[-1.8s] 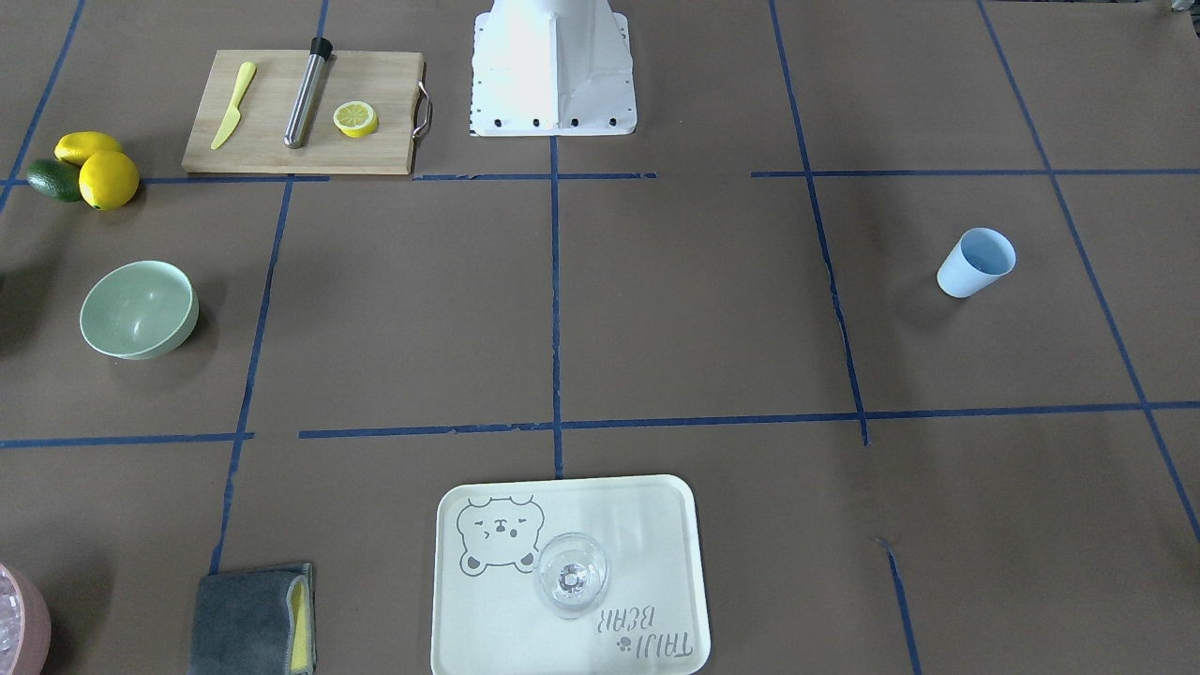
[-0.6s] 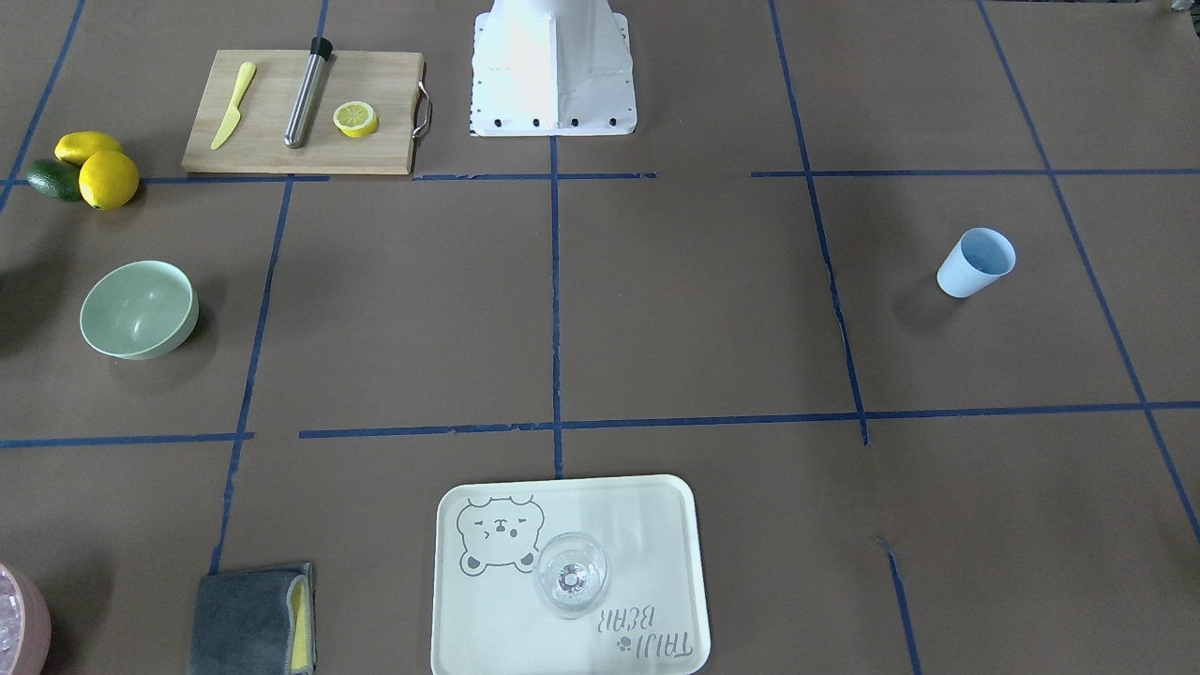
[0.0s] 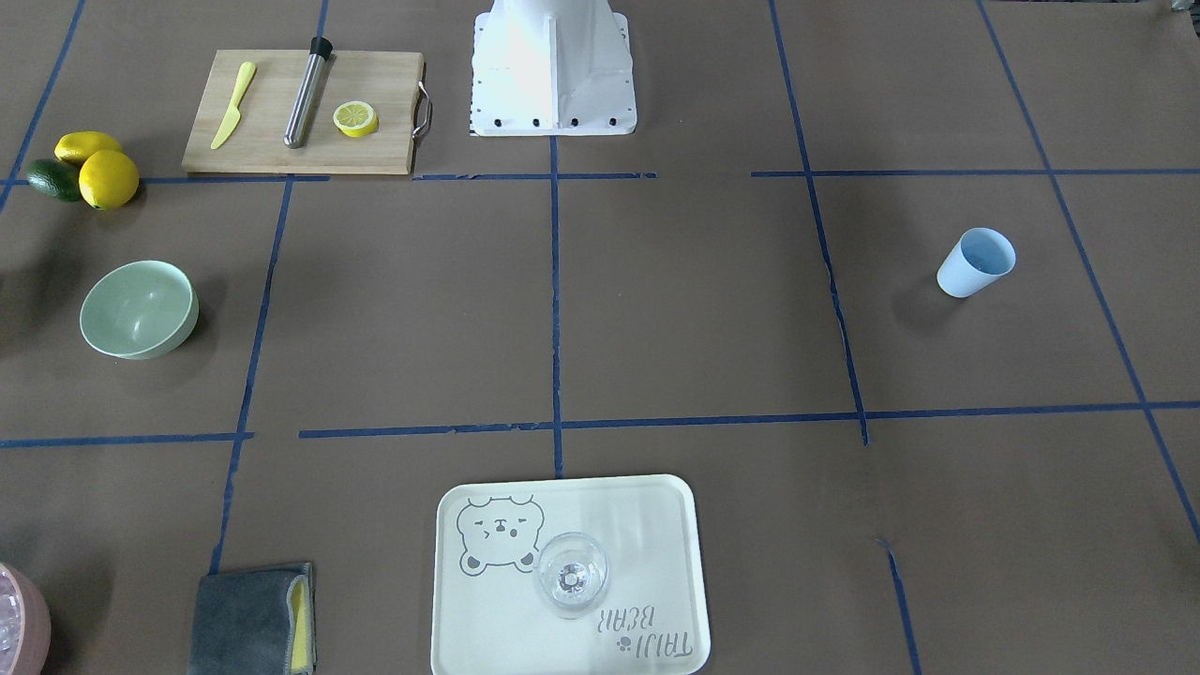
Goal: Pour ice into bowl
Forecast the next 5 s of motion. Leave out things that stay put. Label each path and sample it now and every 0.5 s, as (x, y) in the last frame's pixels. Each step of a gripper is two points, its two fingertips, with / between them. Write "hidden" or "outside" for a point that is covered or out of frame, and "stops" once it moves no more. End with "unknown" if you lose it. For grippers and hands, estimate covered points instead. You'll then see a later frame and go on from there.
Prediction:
light green bowl: (139, 309) (139, 309) (139, 309) (141, 307) (148, 298) (158, 289) (244, 291) (330, 293) (439, 287) (544, 283) (618, 292)
robot's left gripper: outside (1198, 212)/(1136, 200) (1096, 170)/(1037, 163) (1031, 178)/(977, 179) (1035, 174)/(981, 176) (1028, 174)/(973, 175) (995, 171)/(942, 176) (974, 170)/(922, 179) (988, 186)/(937, 194) (994, 209)/(944, 218) (989, 218)/(939, 226)
robot's right gripper: outside (53, 317)/outside (83, 316)/(19, 322) (112, 318)/(49, 327) (125, 318)/(92, 323) (131, 303)/(128, 304) (190, 291)/(187, 292) (286, 305)/(283, 306) (409, 298)/(406, 298) (511, 278)/(508, 278) (588, 296)/(585, 296)

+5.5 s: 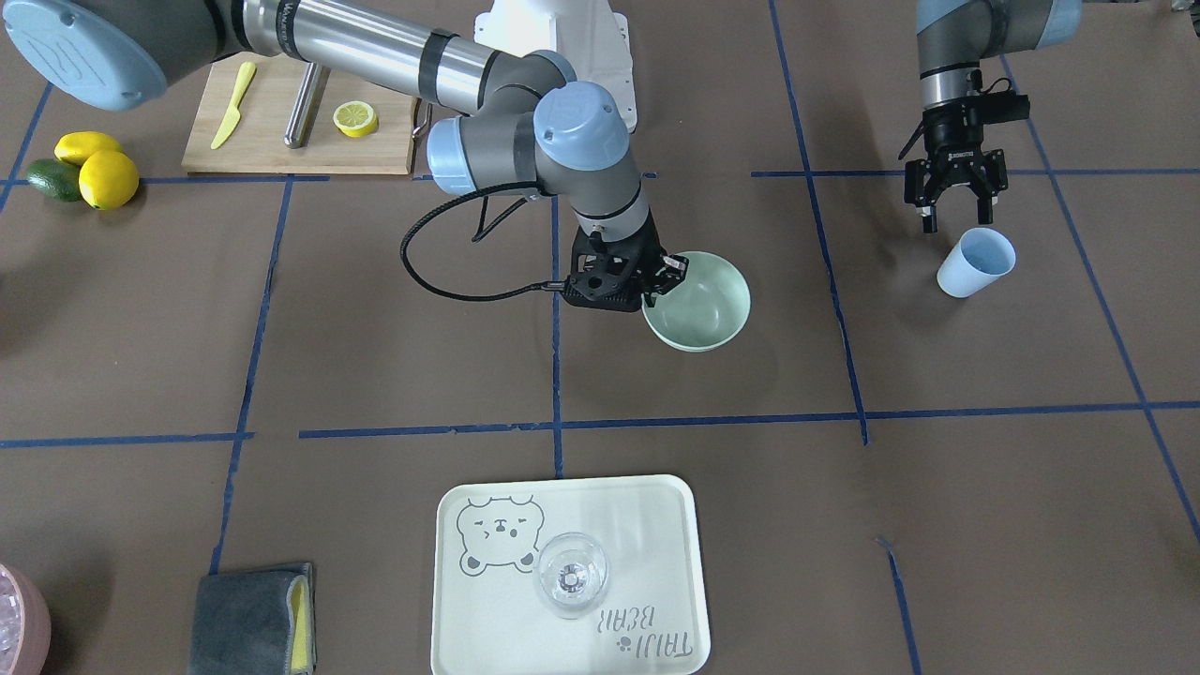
light green bowl: (696, 302) (708, 294) (720, 287) stops
robot's left gripper: (984, 225)/(933, 233) (982, 227)/(931, 234) (986, 232)/(934, 241) (1004, 247)/(952, 258) (1009, 256)/(956, 269) (1007, 259)/(954, 272) (1010, 263)/(958, 277) (1012, 275)/(961, 290) (1016, 283)/(965, 298) (998, 297)/(956, 307) (1010, 291)/(962, 295)
robot's right gripper: (650, 302)/(646, 302) (675, 283)/(672, 282) (677, 284)/(670, 284) (698, 288)/(649, 284) (704, 286)/(642, 281) (703, 287)/(641, 282) (702, 288)/(640, 282) (704, 283)/(642, 279) (698, 280)/(635, 276) (691, 286)/(628, 282) (664, 288)/(599, 284)

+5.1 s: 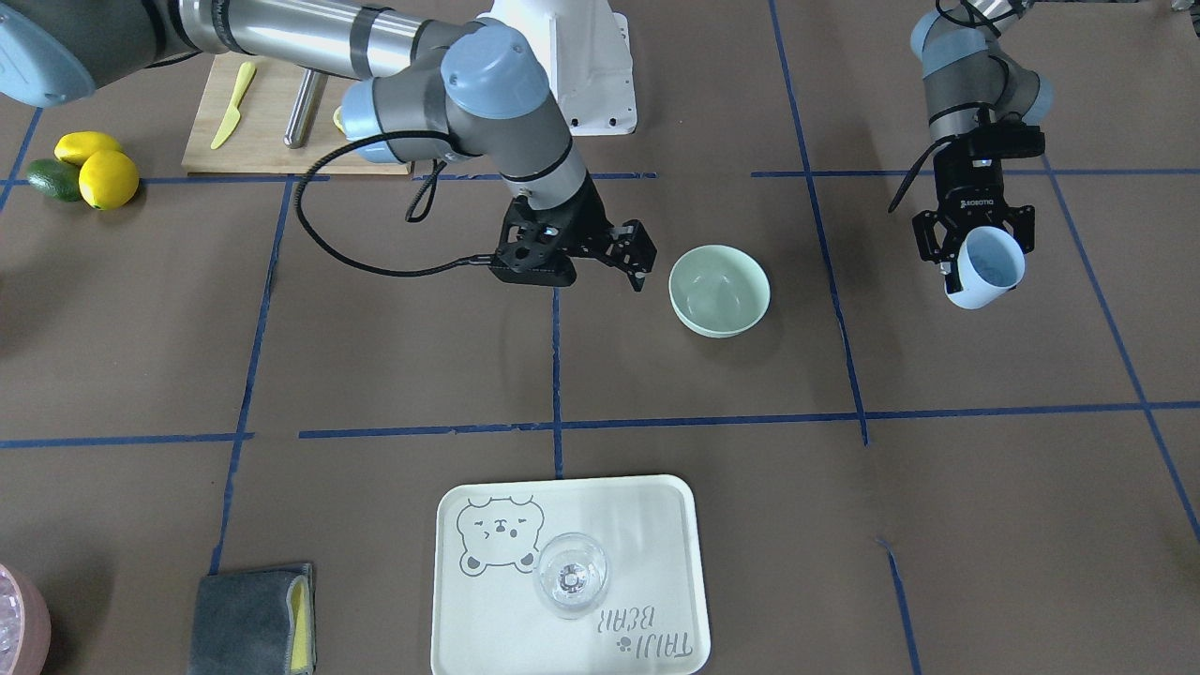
light blue cup: (984, 266) (914, 274) (846, 281) (826, 273) (806, 266) (802, 263) (810, 263) (818, 262) (820, 257) stops
clear ice cubes: hidden hidden (849, 287) hidden hidden hidden hidden hidden hidden (713, 304) (713, 304)
robot's left gripper: (1009, 290)/(959, 292) (963, 288)/(910, 288) (874, 308)/(820, 309) (838, 308)/(786, 313) (823, 288)/(776, 296) (834, 277)/(798, 292) (834, 275)/(810, 291) (833, 270)/(821, 287) (832, 264)/(828, 282) (834, 258)/(835, 278) (834, 254)/(836, 275)
robot's right gripper: (642, 286)/(577, 282) (536, 284)/(472, 277) (460, 294)/(395, 290) (409, 300)/(342, 298) stops

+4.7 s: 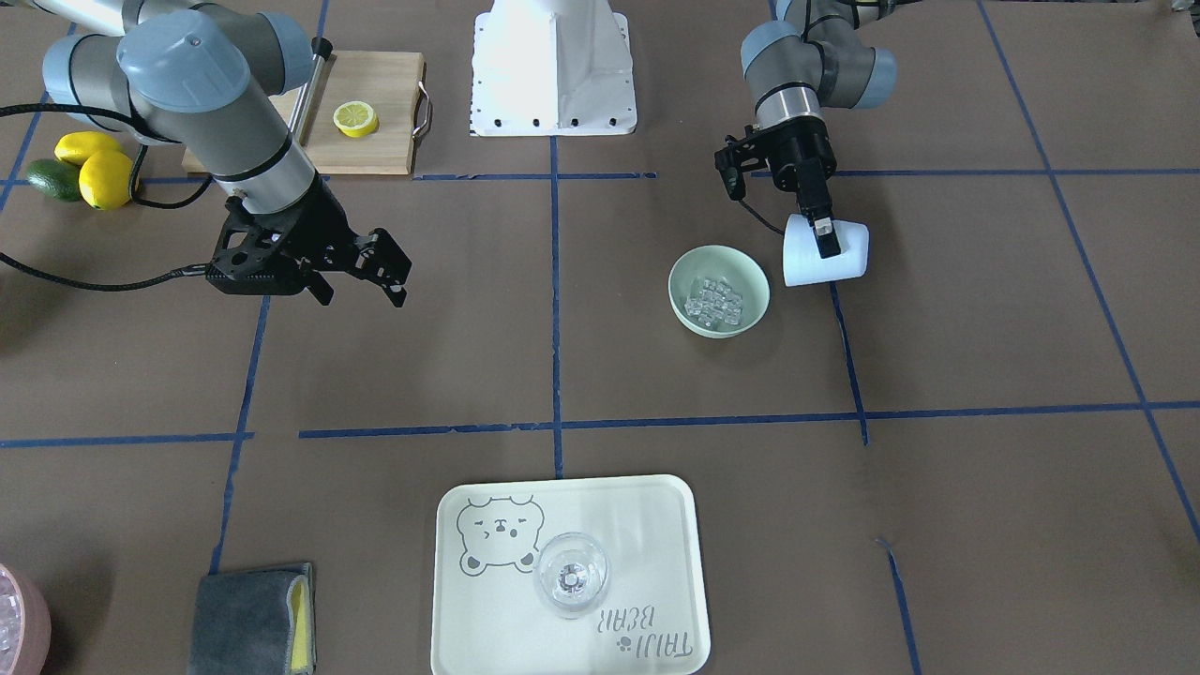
light blue cup: (823, 249) (825, 249) (898, 239) (979, 228) (1012, 220) (1023, 212) (1022, 212) (1018, 215) (1015, 219) (1008, 228) (996, 238)
robot's left gripper: (834, 256)/(836, 276) (835, 254)/(836, 274) (888, 248)/(883, 270) (1000, 230)/(985, 254) (1055, 225)/(1028, 251) (1062, 220)/(1018, 244) (1046, 227)/(990, 240) (1039, 233)/(981, 237) (1040, 242)/(987, 239) (1034, 251)/(986, 245) (1020, 263)/(972, 260)
robot's right gripper: (400, 302)/(333, 301) (402, 301)/(336, 301) (405, 301)/(338, 300) (406, 300)/(339, 300) (406, 300)/(339, 299) (406, 299)/(339, 298) (403, 299)/(336, 299) (402, 297)/(335, 297) (376, 303)/(307, 303) (366, 304)/(296, 302) (437, 289)/(368, 289)

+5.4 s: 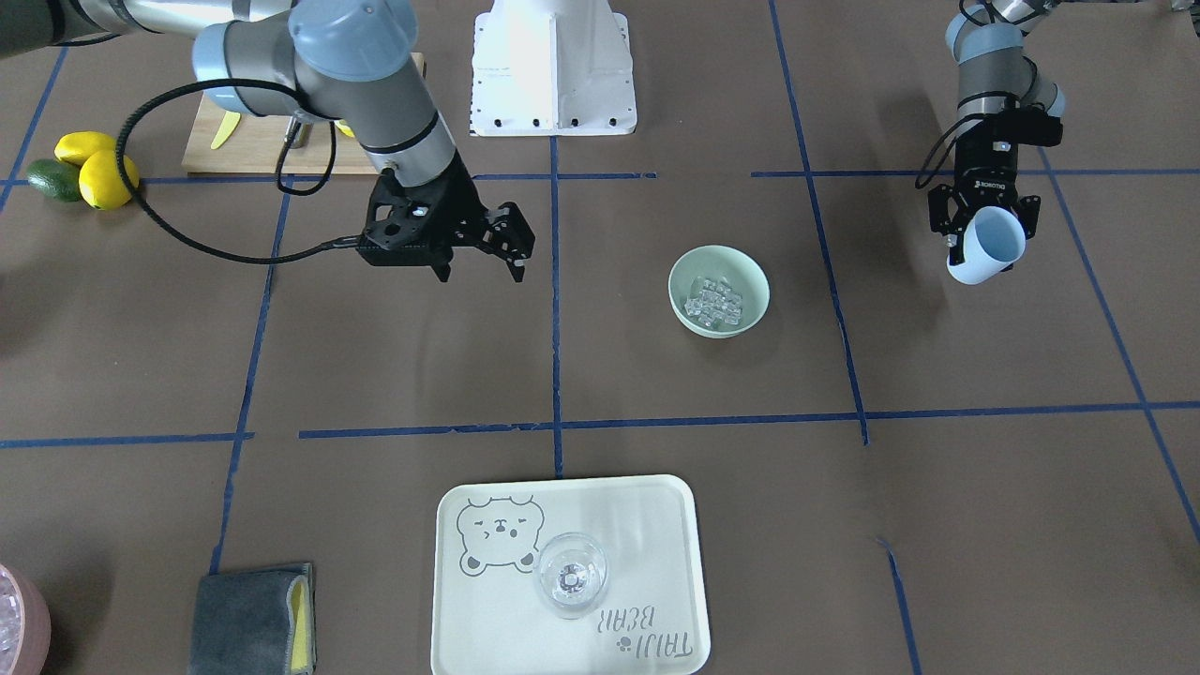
light blue cup: (986, 246) (986, 253) (985, 260) (984, 268) (986, 274) stops
robot's left gripper: (1003, 269)/(958, 264) (988, 274)/(944, 268) (997, 280)/(953, 275) (1000, 291)/(956, 288) (1013, 297)/(960, 293) (1016, 296)/(954, 291) (1012, 290)/(949, 283) (1026, 280)/(962, 271) (1037, 279)/(971, 271) (1053, 279)/(984, 269) (1086, 277)/(1013, 264)
robot's right gripper: (520, 277)/(452, 278) (603, 277)/(536, 277) (660, 285)/(593, 284) (665, 285)/(599, 283) (667, 279)/(603, 277) (680, 282)/(616, 280) (687, 290)/(624, 288) (694, 298)/(632, 296) (696, 296)/(634, 294) (688, 297)/(640, 296) (672, 294)/(669, 294)

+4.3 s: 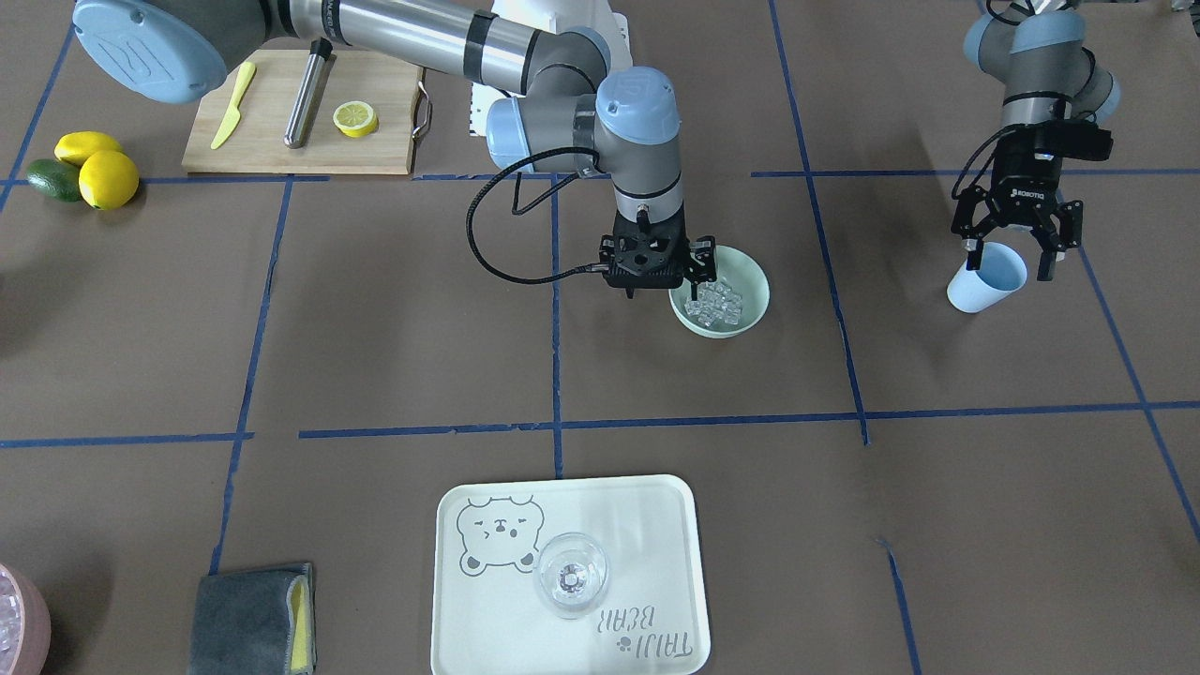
light green bowl: (718, 291) (722, 287) (719, 283) (611, 281) (503, 278) (382, 288) (252, 305) (131, 320) (114, 315) stops
clear ice cubes: (713, 304) (717, 299) (715, 294) (613, 292) (510, 290) (395, 298) (272, 314) (158, 328) (137, 321) stops
robot's left gripper: (1043, 280)/(976, 270) (1076, 277)/(1004, 266) (1104, 275)/(1028, 261) (1182, 269)/(1096, 256) (1186, 283)/(1100, 266) outside/(1195, 287) outside outside outside outside outside
robot's right gripper: (694, 295)/(633, 294) (675, 296)/(660, 296) (680, 289)/(677, 289) (649, 275)/(646, 276) (478, 274)/(474, 274) (317, 301)/(313, 301) (160, 319)/(156, 319) (90, 331)/(87, 331) (73, 318)/(65, 319) (68, 315)/(4, 321) outside

